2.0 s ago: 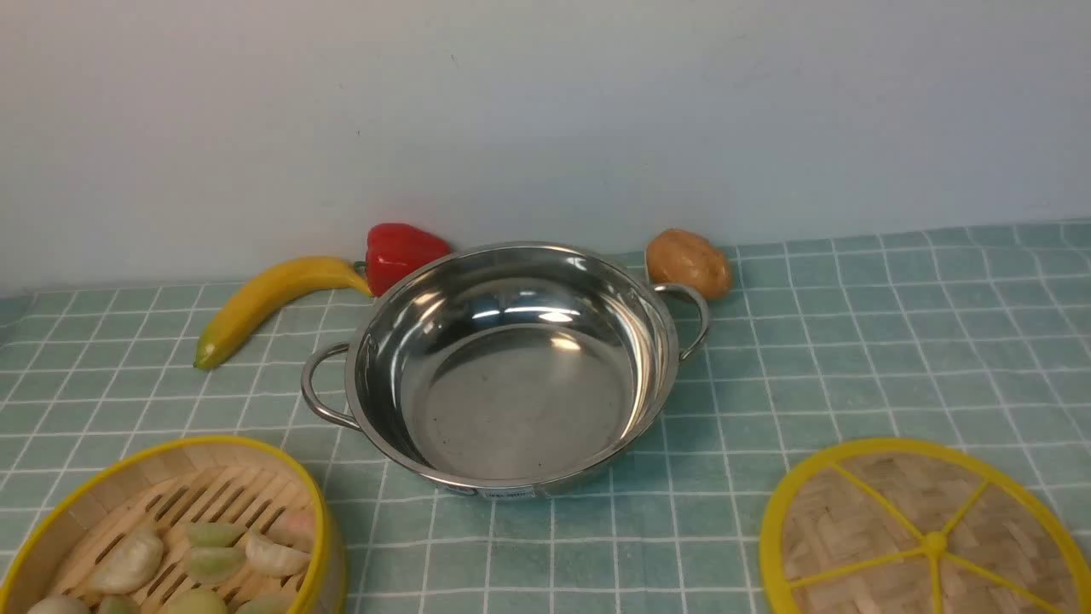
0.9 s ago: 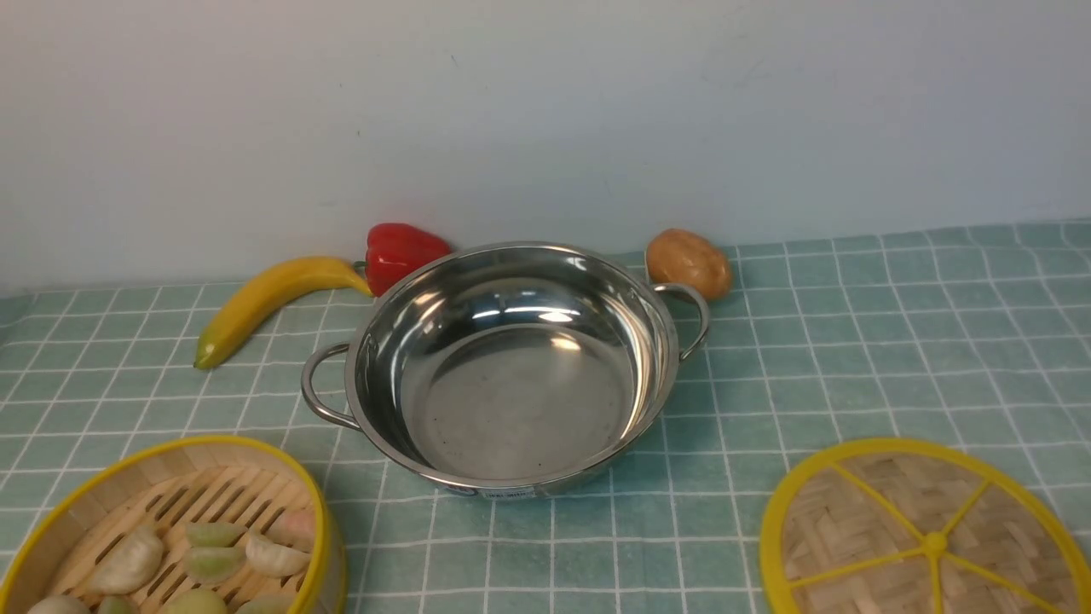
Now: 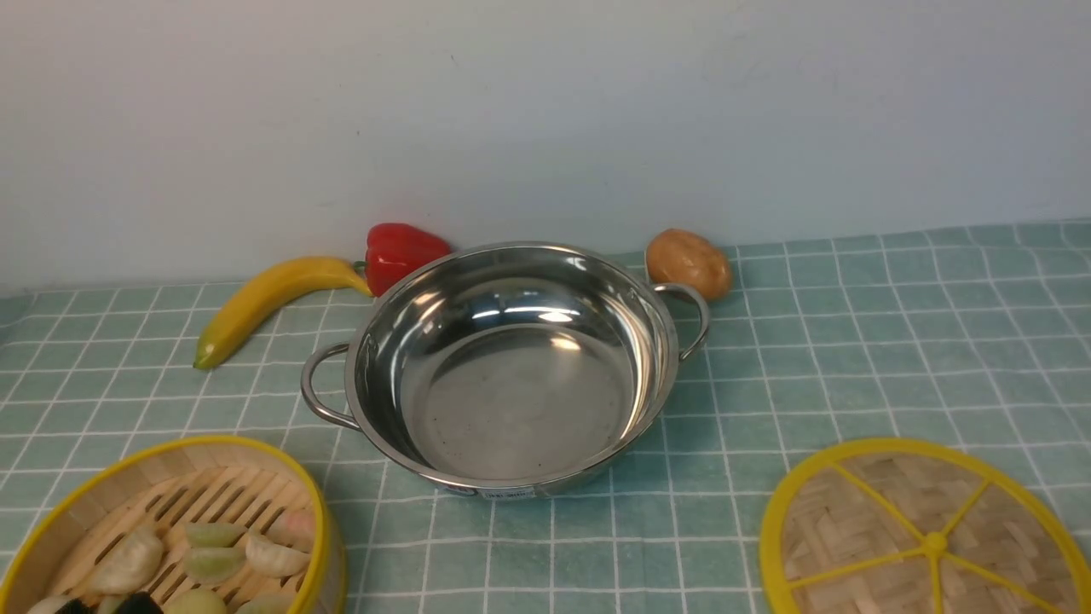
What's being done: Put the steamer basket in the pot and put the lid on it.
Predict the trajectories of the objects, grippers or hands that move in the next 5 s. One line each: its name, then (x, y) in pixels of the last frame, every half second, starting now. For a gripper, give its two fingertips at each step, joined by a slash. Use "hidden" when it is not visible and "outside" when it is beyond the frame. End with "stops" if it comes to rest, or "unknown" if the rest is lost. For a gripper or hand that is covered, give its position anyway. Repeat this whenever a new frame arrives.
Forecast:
bamboo steamer basket with dumplings: (170, 573) (170, 573) (170, 573) (170, 573) (170, 573) (170, 573) (170, 573) (170, 573) (170, 573) (176, 568) (191, 557)
robot's left gripper: outside (32, 552)/(79, 545) outside outside (244, 564)/(286, 586) (261, 571)/(302, 594) (290, 582)/(330, 602) (301, 588)/(340, 608) (318, 576)/(352, 591) (317, 587)/(334, 595) (316, 608)/(320, 610)

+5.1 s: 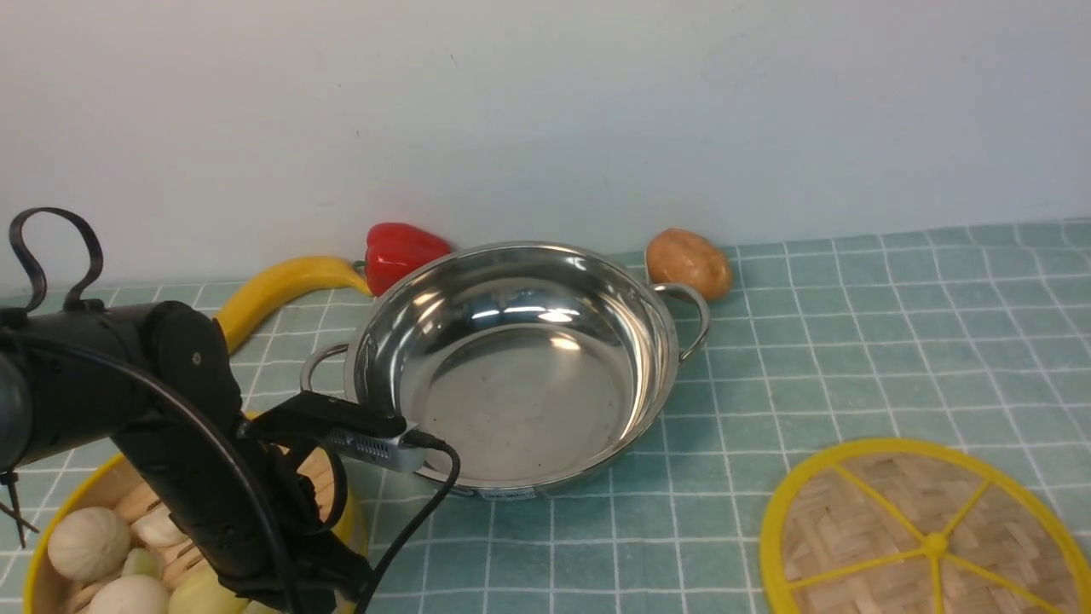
bamboo steamer basket with dumplings: (194, 554) (179, 515) (172, 420) (284, 343) (380, 308) (451, 337) (510, 360) (518, 363) stops
robot's left gripper: (321, 608)/(325, 610) (284, 543)/(291, 546) (265, 420)/(274, 423) (310, 340)/(318, 344) (463, 350)/(468, 358) (531, 378)/(535, 387) (544, 409)/(548, 418) (524, 373)/(543, 426) (495, 100)/(556, 160) outside/(604, 18) (73, 156)/(180, 180)

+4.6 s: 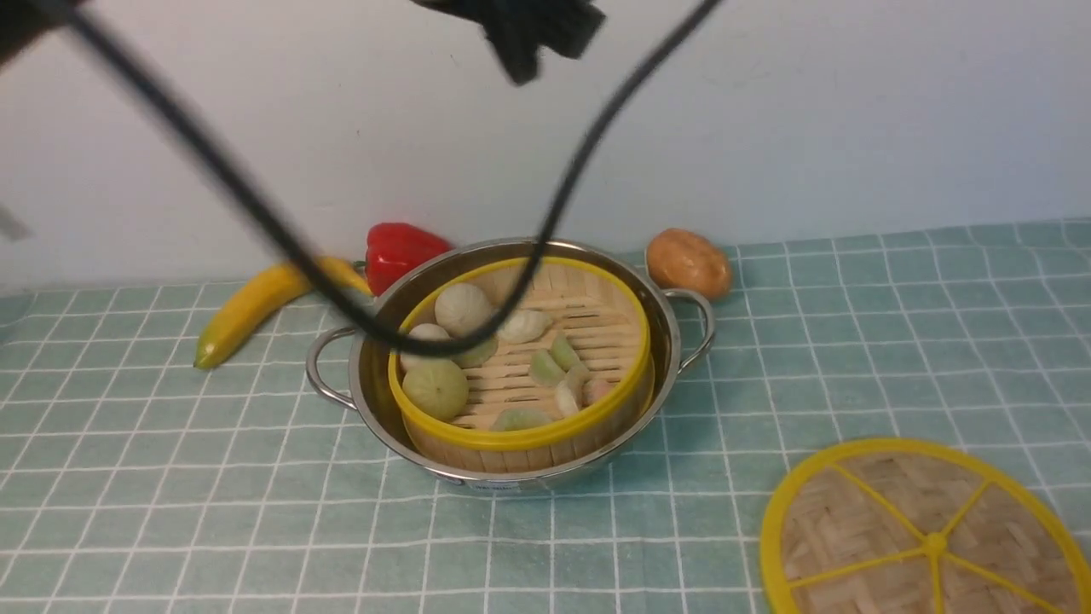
robot's left gripper: outside (17, 280)/(126, 292) outside/(95, 528) (20, 605)/(126, 612) outside outside stops

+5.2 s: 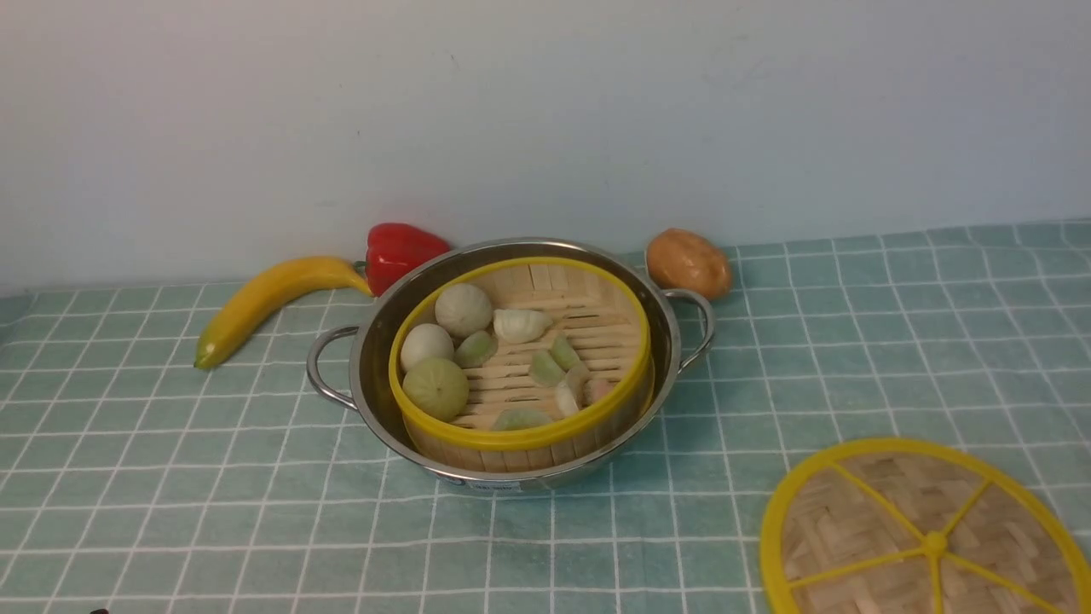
woven bamboo lid with yellow rim: (932, 561) (932, 561) (932, 561) (932, 561) (932, 561) (932, 561) (931, 563) (930, 564) (891, 472) (827, 317) (720, 314)
robot's right gripper: outside outside outside (954, 508)/(982, 490) (924, 524)/(954, 508) (923, 536)/(954, 521) (925, 553)/(956, 539) (930, 566)/(961, 554) (929, 546)/(949, 539) (854, 303)/(874, 296) (626, 277)/(639, 263)

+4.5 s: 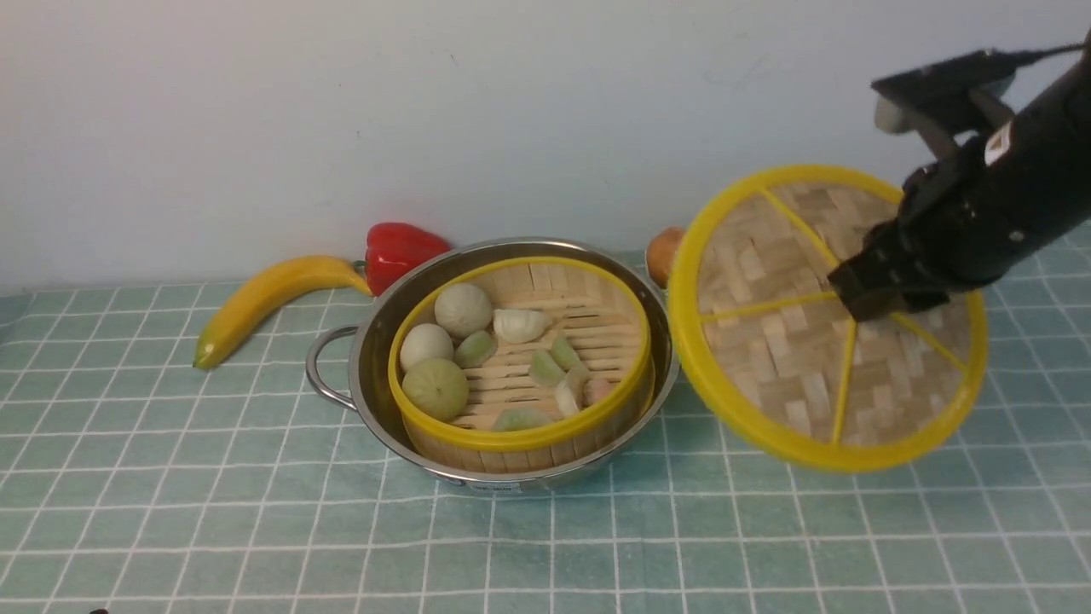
woven bamboo lid with yellow rim: (827, 317) (720, 314) (614, 311) (521, 309) (519, 303) (521, 313) (515, 312) (508, 308) (510, 325) (514, 321) (513, 311)
robot's right gripper: (854, 303)/(874, 296) (626, 277)/(639, 263) (555, 283)/(566, 268) (545, 296)/(556, 281) (538, 288)/(549, 272) (535, 291)/(545, 276) (533, 297)/(543, 282) (526, 293)/(536, 278) (516, 296)/(526, 280) (524, 303)/(533, 287) (526, 292)/(536, 276)

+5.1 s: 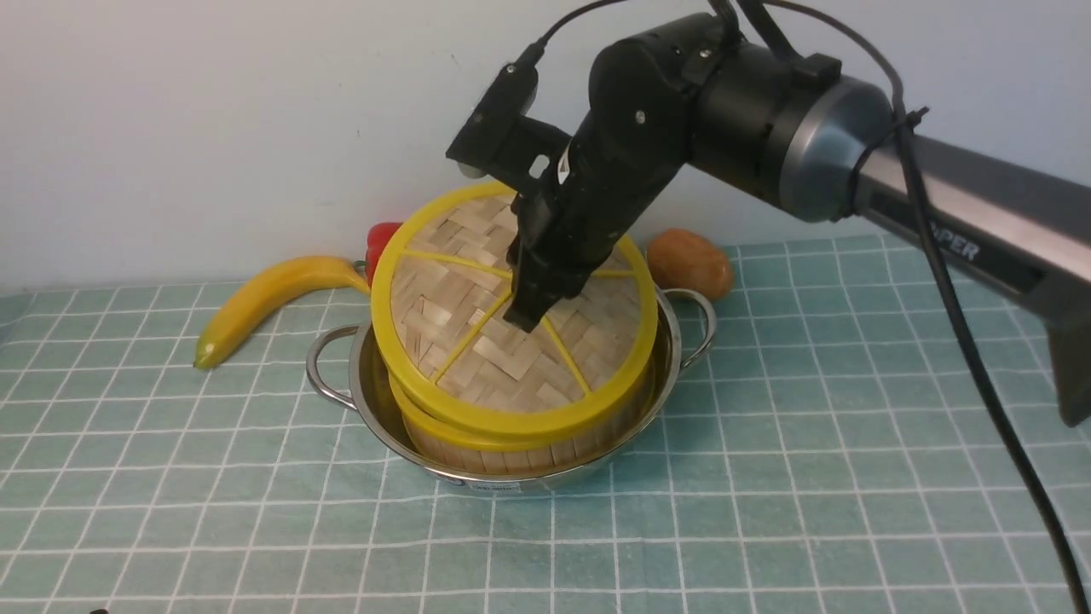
woven bamboo lid with yellow rim: (513, 309) (512, 309) (510, 310) (514, 335) (511, 339) (503, 315) (496, 303) (500, 313) (497, 313) (496, 312) (502, 324)
robot's right gripper: (526, 291)/(535, 275) (522, 287)/(532, 271) (520, 290)/(529, 274) (516, 309)/(525, 294) (512, 316)/(521, 301) (510, 300)/(519, 285) (504, 282)/(513, 266) (511, 291)/(521, 275) (506, 285)/(515, 269) stops

